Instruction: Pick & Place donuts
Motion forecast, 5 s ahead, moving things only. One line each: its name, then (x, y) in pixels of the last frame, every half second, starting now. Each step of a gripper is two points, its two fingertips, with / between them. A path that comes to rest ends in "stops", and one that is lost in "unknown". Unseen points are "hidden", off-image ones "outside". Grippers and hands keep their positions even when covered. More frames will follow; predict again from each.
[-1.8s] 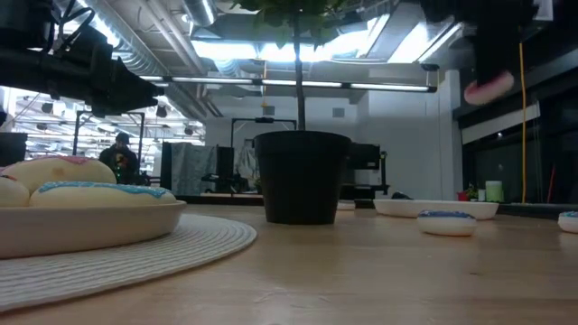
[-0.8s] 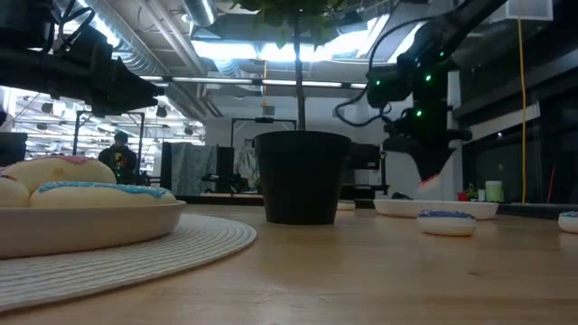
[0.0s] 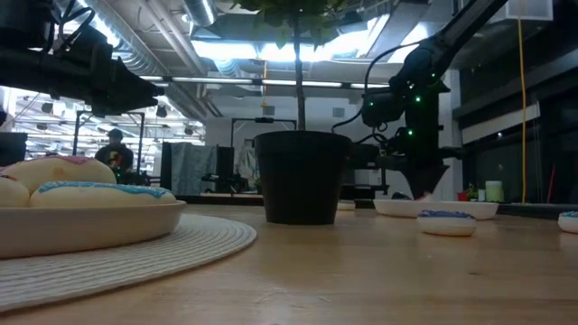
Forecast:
dark blue frosted donut: (447, 223) (447, 223) (447, 223) (447, 223) (447, 223) (447, 223) (447, 223) (448, 223) (440, 202) (432, 181) (433, 170)
robot's right gripper: (415, 204)/(421, 203) (415, 189)/(428, 186) (460, 171)/(475, 169) (498, 173)/(516, 173) (466, 186)/(483, 189) (426, 197)/(443, 199) (430, 224)/(447, 223) (440, 226)/(449, 226) (448, 173)/(450, 173) (417, 156)/(420, 156) (430, 169)/(433, 169)

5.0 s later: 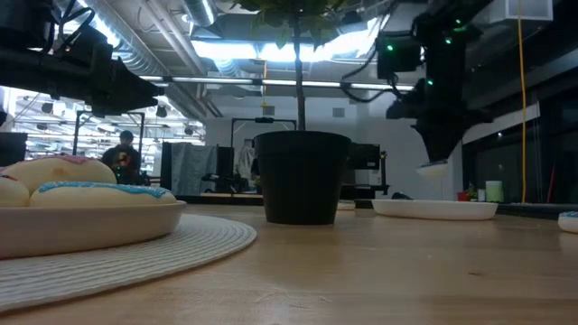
dark blue frosted donut: (433, 170) (446, 188) (456, 203) (461, 204) hidden hidden hidden hidden hidden hidden hidden
purple frosted donut: (342, 205) (342, 205) (342, 205) (342, 205) (342, 205) (342, 205) (342, 205) (342, 205) (346, 205) (350, 201) (357, 184)
robot's right gripper: (430, 169)/(433, 169) (447, 195)/(450, 195) (455, 206)/(458, 206) (444, 201)/(462, 201) (422, 173)/(435, 174) (388, 162)/(394, 162) (362, 182)/(371, 184) (340, 192)/(349, 194) (340, 204)/(349, 205) (350, 202)/(352, 202) (355, 174)/(357, 175)

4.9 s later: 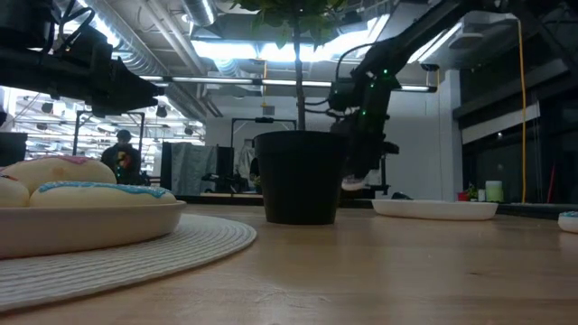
purple frosted donut: (352, 183) (376, 189) (400, 195) (424, 200) hidden hidden hidden hidden hidden hidden hidden
robot's right gripper: (353, 180)/(355, 181) (368, 160)/(370, 161) (406, 171)/(409, 173) (425, 199)/(427, 200) (420, 198)/(428, 201) (414, 180)/(428, 185) (442, 176)/(461, 180) (494, 181)/(515, 182) (566, 202)/outside outside outside

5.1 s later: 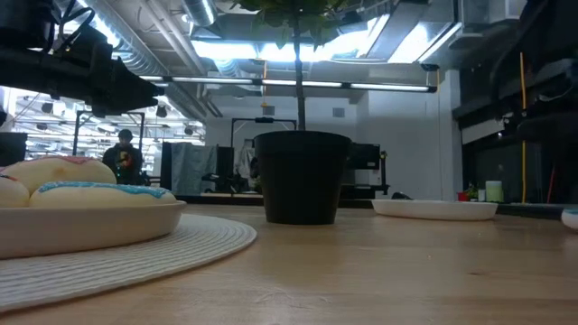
light blue frosted donut: (575, 219) (538, 209) (500, 198) (462, 188) (458, 198) hidden hidden hidden hidden hidden hidden
robot's right gripper: outside (559, 202)/(560, 202) (507, 188)/(508, 188) (461, 189)/(462, 189) (449, 207)/(450, 207) (452, 209)/(455, 209) (439, 204)/(448, 204) (423, 178)/(433, 180) (399, 132)/(414, 140) (438, 99)/(462, 101) (445, 137)/(470, 143)

